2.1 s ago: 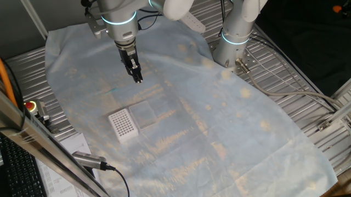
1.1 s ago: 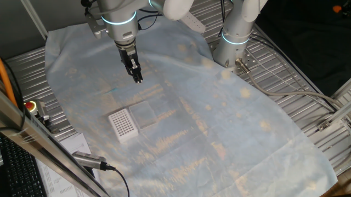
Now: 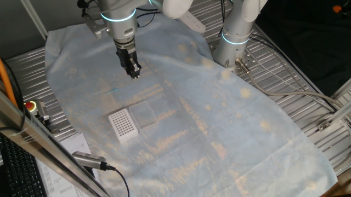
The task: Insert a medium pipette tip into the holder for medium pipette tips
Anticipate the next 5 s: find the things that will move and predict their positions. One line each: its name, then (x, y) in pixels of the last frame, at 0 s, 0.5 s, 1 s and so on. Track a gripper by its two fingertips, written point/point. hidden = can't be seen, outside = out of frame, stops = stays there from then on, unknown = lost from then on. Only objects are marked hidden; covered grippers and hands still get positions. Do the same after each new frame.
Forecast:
gripper: (134, 79)/(129, 74) (132, 77)/(132, 77) (131, 78)/(131, 78) (131, 77)/(131, 77) (131, 77)/(131, 77) (131, 77)/(131, 77) (127, 78)/(127, 78) (126, 80)/(126, 80) (124, 82)/(124, 82) (121, 83)/(121, 83) (117, 85)/(117, 85)

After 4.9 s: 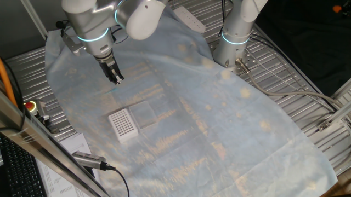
gripper: (117, 85)/(117, 85) (117, 84)/(117, 84) (117, 84)/(117, 84) (111, 83)/(111, 83) (112, 86)/(110, 83) (112, 87)/(110, 84) (113, 88)/(111, 85) (115, 89)/(113, 86) stops

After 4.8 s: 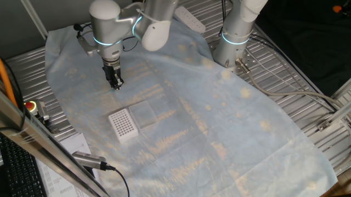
gripper: (116, 90)/(114, 87) (117, 90)/(114, 87) (117, 90)/(115, 87) (118, 90)/(115, 87) (117, 90)/(115, 87) (117, 90)/(115, 88) (117, 90)/(115, 87) (117, 90)/(115, 87) (117, 90)/(115, 87) (117, 90)/(115, 87) (115, 82)/(114, 81)

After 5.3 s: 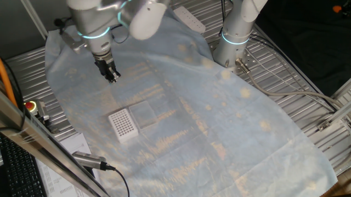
blue pipette tip: (109, 85) (110, 88) (112, 91) (112, 92) (114, 92) hidden hidden hidden hidden hidden hidden
gripper: (112, 83)/(112, 82) (115, 85)/(114, 85) (116, 86)/(115, 85) (116, 86)/(115, 86) (116, 86)/(115, 85) (116, 86)/(115, 86) (118, 87)/(116, 88) (124, 90)/(123, 91) (124, 90)/(123, 91) (120, 92)/(119, 93) (118, 99)/(117, 99)

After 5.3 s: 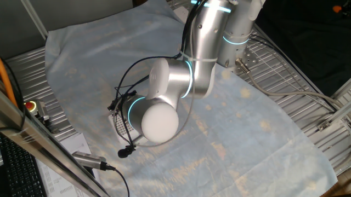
gripper: (118, 99)/(117, 100) (118, 100)/(117, 101) (118, 101)/(117, 102) (117, 105)/(116, 106) (117, 105)/(116, 106) (117, 106)/(116, 107) (118, 106)/(117, 107) (120, 108)/(119, 109) (121, 108)/(120, 109) (122, 110)/(121, 111) (124, 109)/(119, 112)

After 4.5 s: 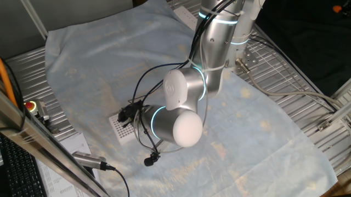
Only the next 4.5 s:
gripper: (122, 110)/(121, 111) (124, 109)/(120, 112) (123, 105)/(116, 110) (118, 101)/(114, 103) (116, 97)/(114, 98) (115, 93)/(115, 93) (116, 84)/(116, 84) (116, 78)/(116, 78) (116, 75)/(116, 75) (121, 69)/(121, 69)

